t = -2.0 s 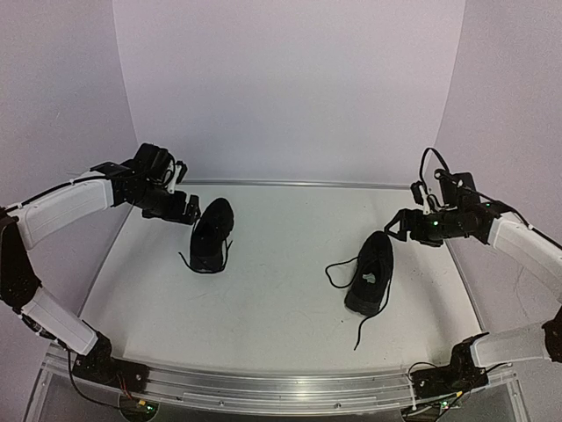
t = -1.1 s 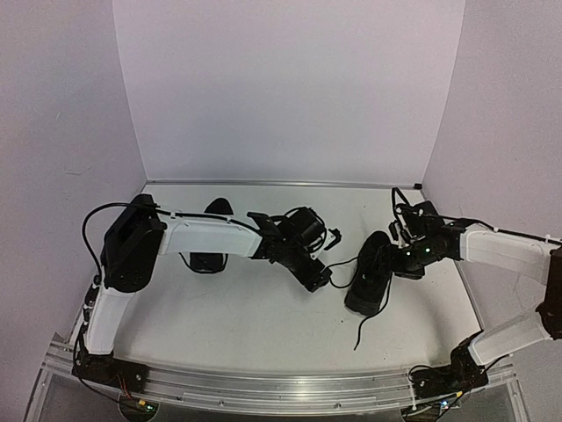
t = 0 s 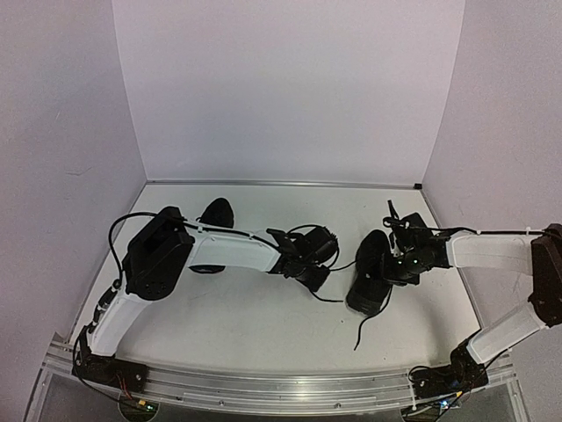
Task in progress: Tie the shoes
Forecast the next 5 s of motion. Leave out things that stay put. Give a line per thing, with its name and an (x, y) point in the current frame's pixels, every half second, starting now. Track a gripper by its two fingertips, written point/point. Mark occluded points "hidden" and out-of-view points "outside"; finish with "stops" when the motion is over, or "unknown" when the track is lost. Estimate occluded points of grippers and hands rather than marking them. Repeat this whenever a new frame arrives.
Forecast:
black shoe: (371, 273) (330, 280) (289, 295) (284, 295) (284, 295) (280, 297) stops
black shoelace: (356, 294) (322, 288) (297, 304) (296, 303) (296, 304) (287, 308) (285, 310) (284, 310) (284, 311) (284, 307) (275, 284)
left gripper: (314, 291)/(317, 289) (281, 258)/(284, 256) (244, 277)/(247, 274) (240, 274)/(243, 271) (244, 280)/(248, 277) (231, 292)/(239, 286) (213, 312)/(218, 304) (213, 328)/(220, 320) (217, 343)/(224, 336) (222, 333)/(225, 331) (216, 294)/(218, 291)
right gripper: (373, 277)/(378, 274) (336, 285)/(340, 282) (295, 297)/(298, 293) (294, 298)/(297, 294) (293, 305)/(298, 298) (298, 309)/(298, 297) (336, 332)/(333, 323) (351, 349)/(345, 337) (351, 356)/(343, 346) (342, 338)/(339, 336) (310, 264)/(308, 260)

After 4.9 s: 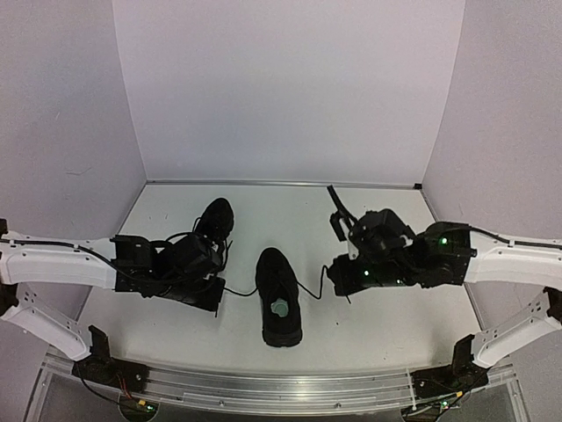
black shoelace: (283, 289) (245, 266) (238, 281) (241, 281) (245, 282) (248, 284) (249, 285) stops
left gripper: (218, 299)/(220, 295) (208, 275)/(210, 273) (204, 276)/(204, 274) (219, 264)/(220, 261) (249, 251)/(252, 249) (263, 259)/(265, 257) (268, 265)/(271, 263) (266, 267)/(269, 265) (271, 274)/(274, 271) stops
right gripper: (328, 275)/(327, 272) (237, 219)/(235, 215) (212, 250)/(211, 247) (255, 227)/(254, 223) (285, 248)/(285, 245) (294, 258)/(294, 254) (299, 265)/(299, 261) (294, 276)/(294, 271) (279, 294)/(278, 288) (273, 296)/(272, 291) (269, 293)/(268, 289)

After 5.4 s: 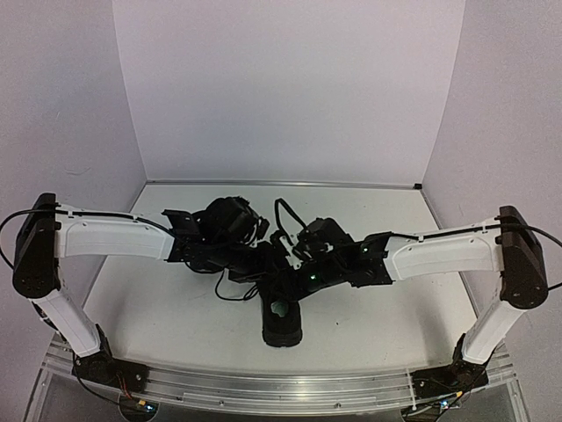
black shoelace: (251, 288) (263, 287) (265, 287) (267, 288) (270, 285) (280, 271) (289, 271) (291, 281) (290, 284) (286, 282) (282, 280)
left gripper: (271, 280)/(275, 273) (258, 257)/(265, 249) (227, 288)/(240, 286) (229, 293)/(238, 292) (230, 286)/(234, 286) (201, 258)/(205, 258) (183, 251)/(186, 251) (170, 263)/(173, 263) (158, 269)/(161, 268) (151, 265)/(155, 265) (149, 265)/(153, 264)
right gripper: (266, 291)/(265, 288) (289, 271)/(288, 267) (297, 283)/(297, 280) (301, 284)/(301, 281) (312, 281)/(312, 277) (351, 269)/(351, 265) (388, 277)/(389, 273) (411, 297)/(412, 294) (419, 297)/(420, 293) (417, 288)/(418, 284) (411, 282)/(412, 279)

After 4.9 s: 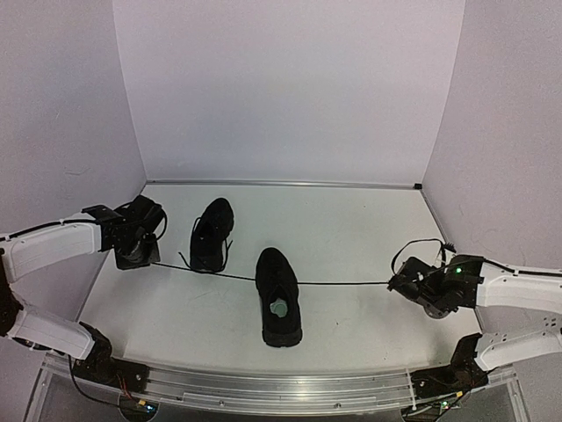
black shoelace: (281, 280) (286, 280) (276, 287) (274, 295) (274, 295) (274, 295) (274, 295) (274, 295) (275, 293) (278, 291) (282, 291)
left gripper: (148, 263)/(151, 262) (154, 269)/(157, 268) (159, 278)/(164, 275) (168, 270)/(176, 262) (190, 261)/(195, 249) (213, 275)/(218, 261) (236, 289)/(240, 274) (258, 300)/(261, 284) (264, 288)/(268, 273) (263, 278)/(267, 262) (268, 279)/(272, 263)
right gripper: (411, 285)/(412, 281) (412, 276)/(413, 273) (385, 284)/(384, 279) (374, 264)/(370, 255) (358, 252)/(357, 247) (354, 255)/(354, 250) (351, 258)/(350, 253) (349, 260)/(348, 256) (348, 262)/(347, 258) (349, 272)/(347, 268) (357, 289)/(352, 284)

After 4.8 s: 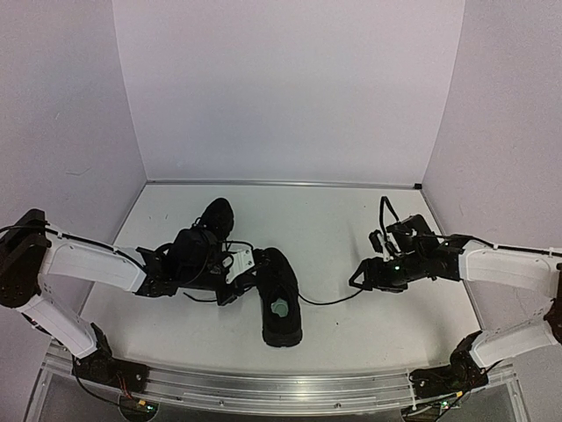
black shoelace: (280, 291) (284, 291) (284, 291) (280, 288) (278, 283) (266, 254) (241, 252) (243, 271) (243, 277) stops
left gripper: (264, 278)/(268, 262) (274, 279)/(279, 265) (277, 278)/(281, 263) (278, 279)/(282, 263) (278, 280)/(283, 264) (276, 280)/(280, 264) (273, 281)/(279, 265) (273, 281)/(279, 265) (275, 282)/(280, 266) (278, 282)/(282, 267) (279, 280)/(284, 266)
right gripper: (352, 286)/(349, 280) (362, 294)/(357, 289) (355, 291)/(352, 288) (335, 280)/(333, 277) (332, 262)/(331, 258) (276, 193)/(275, 190) (208, 203)/(207, 200) (245, 225)/(244, 220) (282, 263)/(281, 257) (277, 274)/(277, 267) (277, 275)/(276, 270)

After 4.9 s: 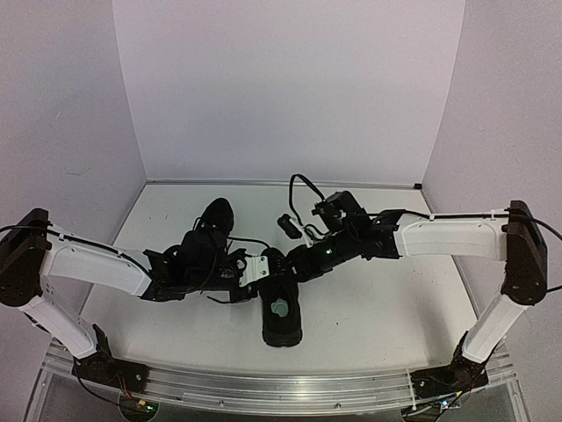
black shoelace: (246, 280) (246, 280) (247, 282) (249, 284) (249, 283) (249, 283) (249, 282) (249, 281) (249, 277) (252, 282) (268, 287)
left gripper: (279, 280)/(284, 266) (280, 280)/(284, 266) (238, 284)/(251, 270) (201, 282)/(219, 269) (204, 283)/(219, 273) (207, 283)/(219, 277) (211, 284)/(220, 281) (213, 282)/(217, 280) (213, 270)/(216, 268) (228, 285)/(231, 283) (297, 310)/(300, 307)
right gripper: (277, 275)/(276, 270) (278, 274)/(277, 272) (280, 273)/(279, 271) (281, 273)/(280, 270) (281, 273)/(280, 270) (281, 273)/(280, 270) (281, 273)/(280, 270) (281, 273)/(280, 270) (281, 270)/(281, 267) (280, 263)/(279, 260) (280, 263)/(279, 260)

